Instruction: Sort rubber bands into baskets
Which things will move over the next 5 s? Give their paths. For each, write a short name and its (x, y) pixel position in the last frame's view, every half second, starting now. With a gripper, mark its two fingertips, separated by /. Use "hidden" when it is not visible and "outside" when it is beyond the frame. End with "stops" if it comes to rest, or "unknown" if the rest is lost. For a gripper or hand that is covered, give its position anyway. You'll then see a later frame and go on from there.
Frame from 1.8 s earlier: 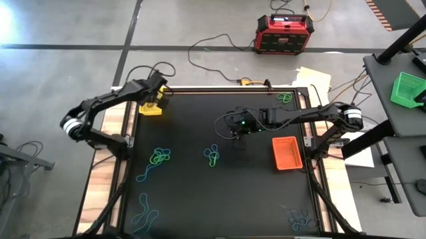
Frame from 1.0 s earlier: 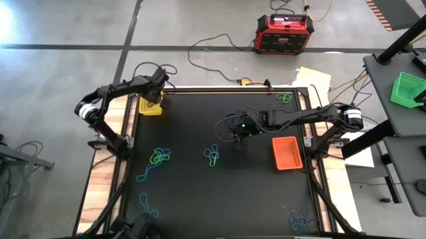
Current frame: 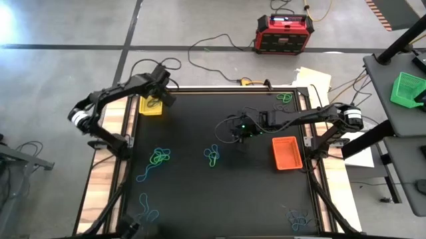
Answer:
black rubber band: (251, 111) hidden hidden hidden hidden hidden (224, 109) (213, 112) (212, 121) stops
left gripper: (166, 100)/(160, 94) (189, 99)/(188, 95) (201, 117)/(200, 111) (199, 128)/(199, 121) (198, 129)/(198, 123) (198, 129)/(198, 123) (198, 129)/(197, 123) (197, 129)/(196, 123) (196, 130)/(196, 124) (198, 129)/(198, 123) (204, 127)/(204, 121)
right gripper: (230, 121)/(230, 115) (236, 116)/(238, 110) (242, 115)/(244, 108) (246, 116)/(247, 110) (246, 114)/(247, 111) (240, 110)/(241, 109) (220, 103)/(220, 101) (211, 104)/(212, 102) (210, 118)/(211, 115) (209, 124)/(210, 119) (213, 124)/(214, 118)

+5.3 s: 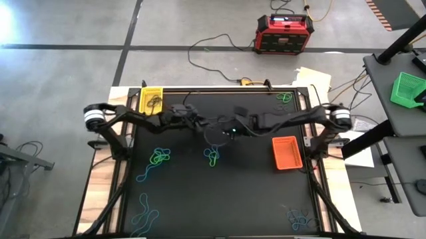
left gripper: (208, 124)/(208, 119) (210, 127)/(211, 121) (212, 128)/(213, 120) (214, 125)/(215, 121) (214, 122)/(214, 121) (207, 120)/(207, 118) (203, 118)/(203, 116) (201, 125)/(202, 121) (201, 129)/(203, 123) (202, 129)/(204, 122) (204, 125)/(204, 121)
right gripper: (218, 124)/(220, 118) (234, 131)/(235, 125) stops

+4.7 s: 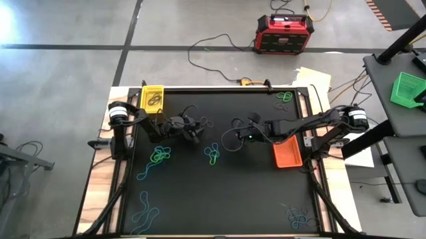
black rubber band: (206, 123) (206, 123) (205, 123) (199, 120) (190, 115) hidden hidden (156, 101) (154, 101) stops
left gripper: (203, 129)/(204, 121) (204, 123)/(204, 120) (205, 121)/(205, 119) (201, 116)/(201, 115) (194, 110)/(194, 109) (170, 101)/(169, 100) (162, 99)/(161, 97) (159, 98)/(158, 97) (156, 99)/(155, 98) (155, 101)/(152, 100) (157, 101)/(150, 99)
right gripper: (235, 131)/(236, 124) (234, 130)/(234, 123) (233, 130)/(233, 123) (232, 129)/(233, 123) (232, 129)/(233, 123) (232, 129)/(233, 123) (233, 130)/(233, 124) (237, 131)/(238, 125) (247, 133)/(248, 127) (258, 137)/(257, 130) (258, 137)/(258, 131)

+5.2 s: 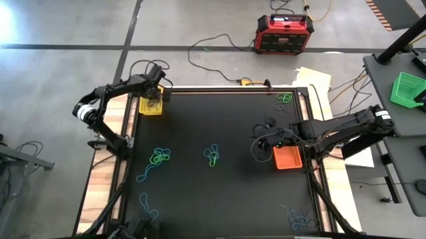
left gripper: (158, 101)/(150, 98) (167, 92)/(161, 88) (180, 114)/(177, 109) (187, 141)/(186, 135) (186, 152)/(185, 146) (186, 153)/(186, 147) (188, 152)/(186, 146) (188, 151)/(186, 146) (176, 151)/(174, 146) (169, 150)/(167, 145) (169, 146)/(166, 142)
right gripper: (258, 137)/(258, 131) (260, 130)/(260, 123) (267, 118)/(265, 112) (277, 109)/(273, 104) (281, 109)/(277, 105) (280, 108)/(278, 106) (276, 103)/(274, 102) (236, 107)/(236, 106) (212, 114)/(212, 113) (196, 122)/(197, 121) (195, 125)/(196, 122)

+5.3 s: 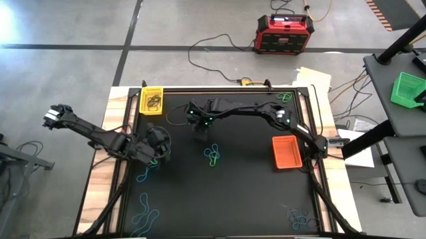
black rubber band: (198, 125) (198, 125) (198, 125) (198, 125) (201, 126) (201, 126) (192, 123) (183, 121) hidden (154, 98) (154, 99)
left gripper: (168, 143)/(165, 139) (182, 142)/(179, 137) (196, 137)/(194, 131) (202, 133)/(200, 126) (205, 131)/(202, 125) (203, 127)/(202, 125) (194, 122)/(193, 120) (185, 117)/(184, 116) (169, 106)/(168, 105) (158, 96)/(157, 95) (156, 95)/(155, 95)
right gripper: (195, 125)/(196, 121) (200, 124)/(202, 118) (221, 123)/(222, 117) (228, 124)/(230, 118) (227, 125)/(228, 118) (227, 128)/(228, 121) (228, 132)/(228, 125) (228, 135)/(228, 129) (229, 143)/(229, 136) (233, 153)/(232, 146) (237, 157)/(236, 150)

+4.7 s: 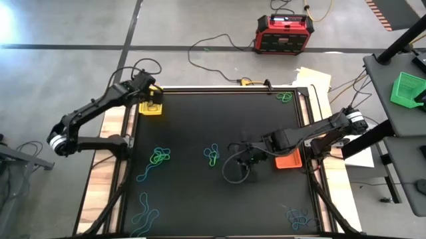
left gripper: (156, 94)/(155, 93) (156, 97)/(154, 96) (155, 100)/(153, 99) (156, 103)/(151, 101) (158, 103)/(150, 100) (164, 102)/(158, 98) (174, 126)/(170, 121) (188, 154)/(185, 148) (198, 170)/(197, 164) (200, 173)/(199, 167) (202, 177)/(201, 171)
right gripper: (235, 156)/(234, 149) (239, 157)/(237, 151) (242, 158)/(241, 152) (245, 159)/(245, 152) (246, 159)/(245, 152) (246, 159)/(245, 152) (250, 171)/(248, 164) (262, 190)/(260, 184) (277, 206)/(274, 200) (281, 209)/(278, 203) (284, 212)/(281, 206)

